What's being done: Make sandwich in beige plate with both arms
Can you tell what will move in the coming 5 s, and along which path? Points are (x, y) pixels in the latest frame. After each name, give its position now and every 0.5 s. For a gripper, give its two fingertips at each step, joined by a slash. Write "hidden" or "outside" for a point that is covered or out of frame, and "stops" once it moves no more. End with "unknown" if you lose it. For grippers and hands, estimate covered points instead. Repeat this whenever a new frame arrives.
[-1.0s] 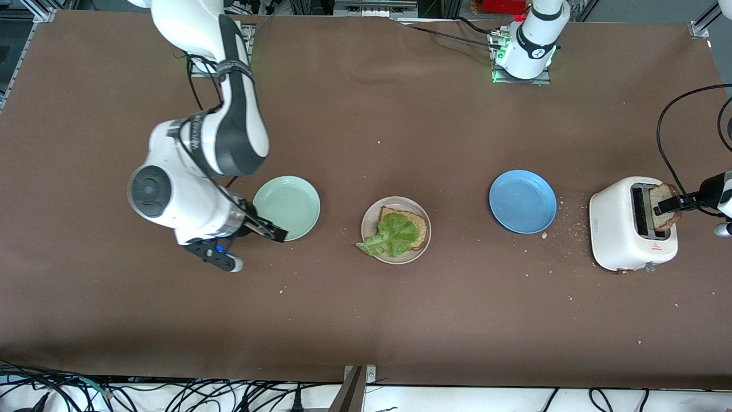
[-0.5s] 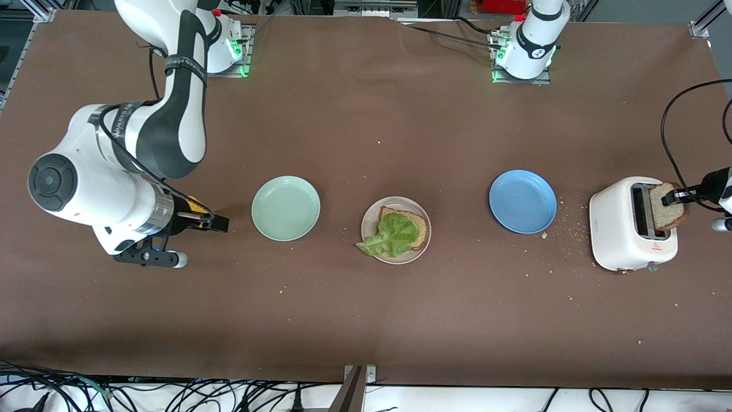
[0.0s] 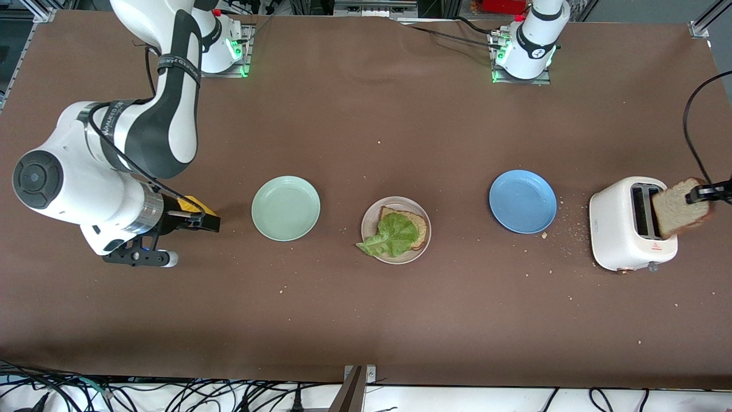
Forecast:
toasted bread slice: (682, 207) (662, 205) (563, 211) (463, 218) (410, 222) (397, 222) stops
robot's left gripper: (687, 199)/(690, 199) (683, 191)/(686, 191) (569, 204)/(572, 204) (460, 212)/(462, 213) (416, 218)/(417, 219) (403, 217)/(404, 218) (397, 214)/(399, 215) (402, 215)/(413, 220) (432, 231)/(453, 234) (501, 236)/(530, 238) (564, 215)/(600, 218)
robot's right gripper: (179, 224)/(216, 227) (143, 232)/(179, 235) (127, 233)/(161, 236) (110, 225)/(146, 224) (76, 220)/(117, 217) (82, 215)/(122, 212) stops

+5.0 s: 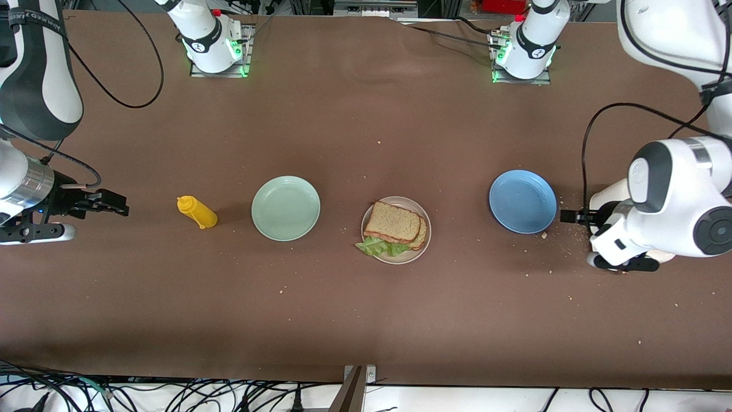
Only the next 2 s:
robot's left gripper: (563, 216)/(600, 218) (594, 198)/(636, 200) (611, 183)/(654, 183) (635, 161)/(680, 159) (625, 144)/(670, 144)

